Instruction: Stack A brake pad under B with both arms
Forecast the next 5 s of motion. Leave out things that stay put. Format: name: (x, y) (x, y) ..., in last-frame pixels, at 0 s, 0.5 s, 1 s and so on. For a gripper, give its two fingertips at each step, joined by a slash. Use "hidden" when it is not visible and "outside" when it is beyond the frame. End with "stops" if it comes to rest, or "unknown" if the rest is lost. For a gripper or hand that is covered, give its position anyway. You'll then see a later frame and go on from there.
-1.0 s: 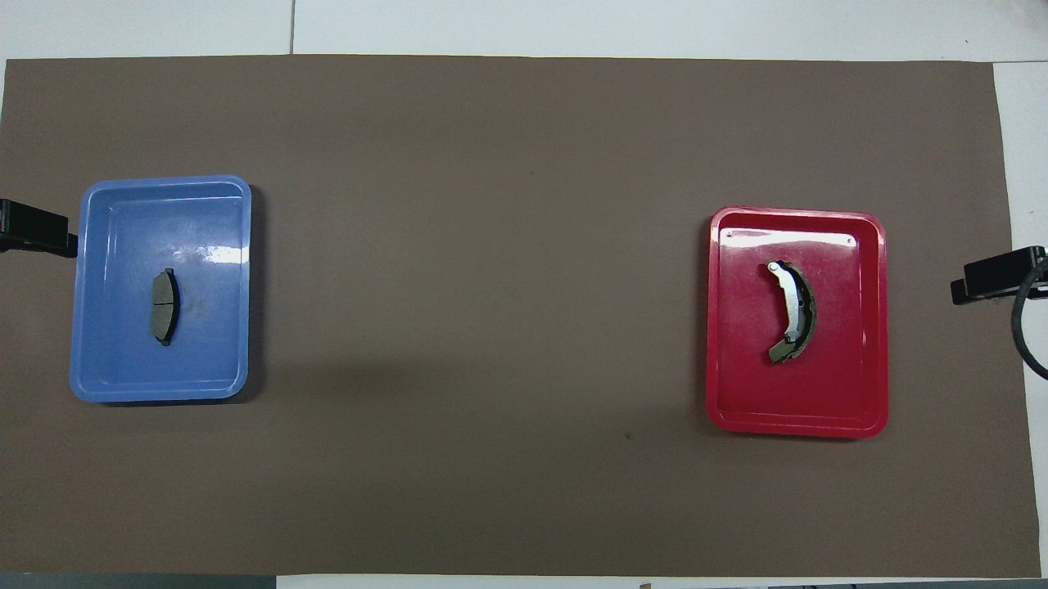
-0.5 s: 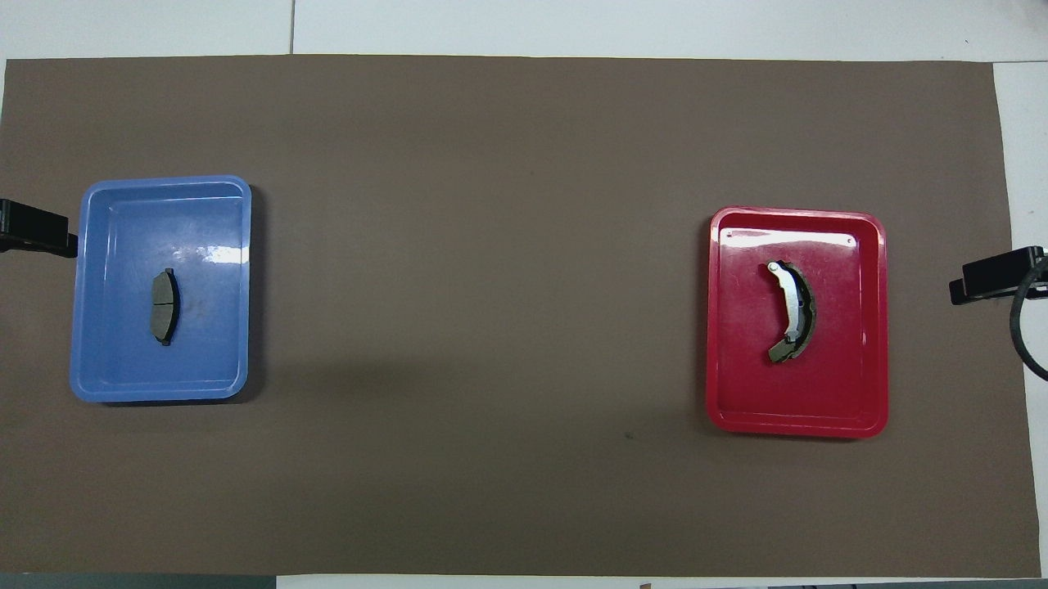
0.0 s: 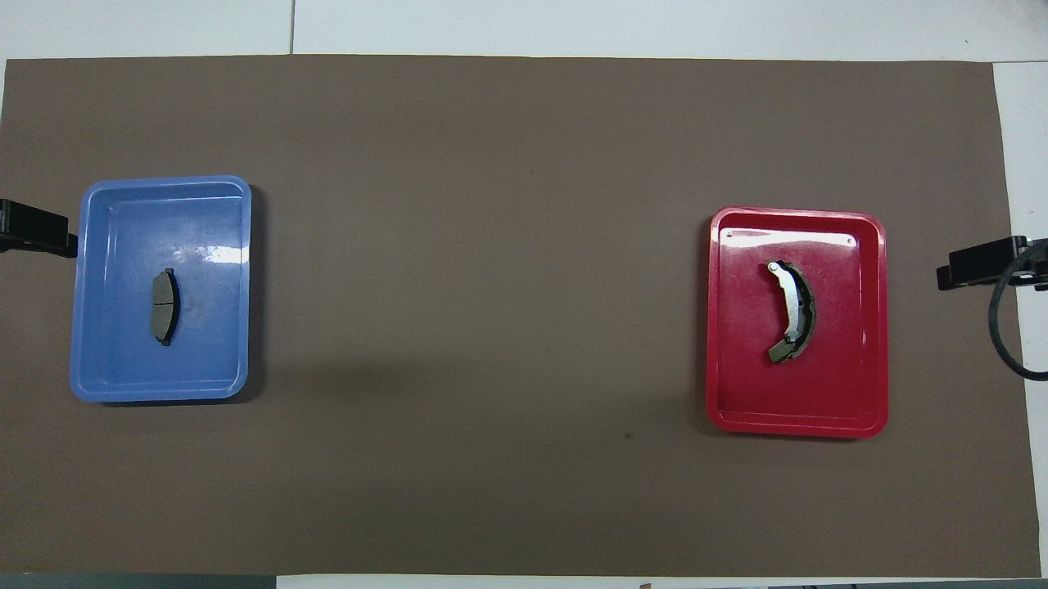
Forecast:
dark grey brake pad: (164, 306) (164, 306) (164, 306) (164, 306) (168, 303) (232, 294) (360, 294) hidden (498, 306) (498, 306) hidden
curved brake shoe: (791, 311) (791, 311) (791, 311) (791, 311) (791, 311) (791, 309) (796, 300) (809, 280) (787, 282) (648, 287) hidden
robot's left gripper: (69, 246)/outside (72, 243)/outside (162, 282)/(96, 284) (193, 303)/(138, 305) (178, 306)/(152, 306) (230, 285)/(204, 283) (420, 297)/(395, 296) (510, 306)/(486, 304) (473, 269)/(417, 273) (290, 241)/(227, 251) (130, 266)/(53, 273)
robot's right gripper: (1037, 278)/(946, 278) (930, 284)/(856, 284) (862, 293)/(800, 294) (836, 308)/(777, 310) (827, 313)/(772, 315) (811, 315)/(778, 315) (817, 302)/(791, 303) (828, 283)/(800, 284) (819, 284)/(792, 286) (665, 296)/(636, 298) (510, 305)/(482, 305)

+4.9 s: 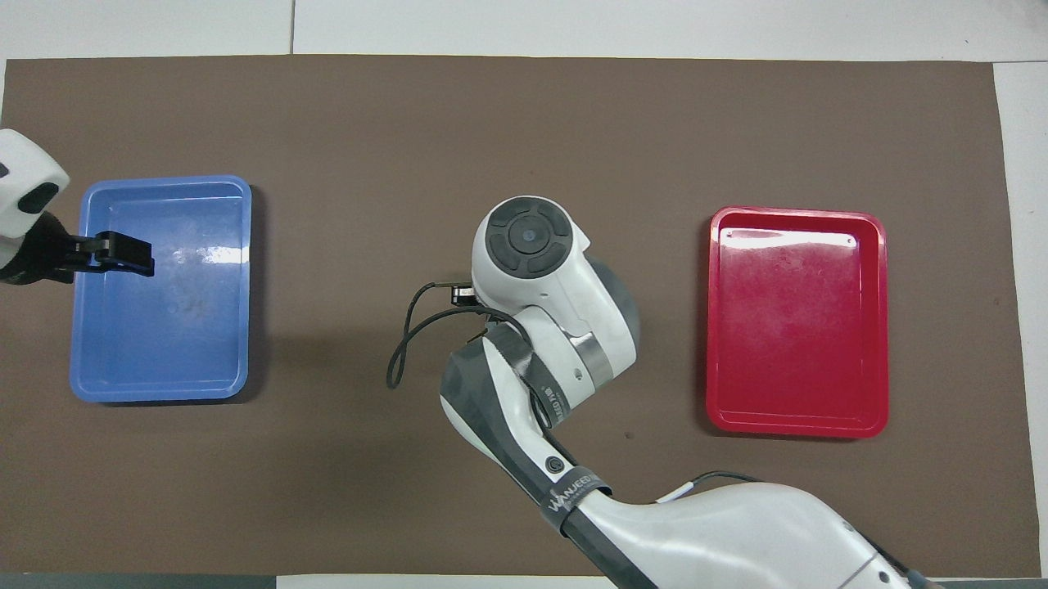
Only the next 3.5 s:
robot's left gripper: (150, 265)/(75, 272) (73, 257)/outside (110, 263)/(27, 270) stops
robot's right gripper: (522, 306)/(494, 306) (514, 295)/(488, 295) (519, 302)/(493, 302) (522, 311)/(497, 312) (533, 303)/(484, 305) (739, 251)/(668, 242) (997, 300)/(904, 295) outside/(985, 314)

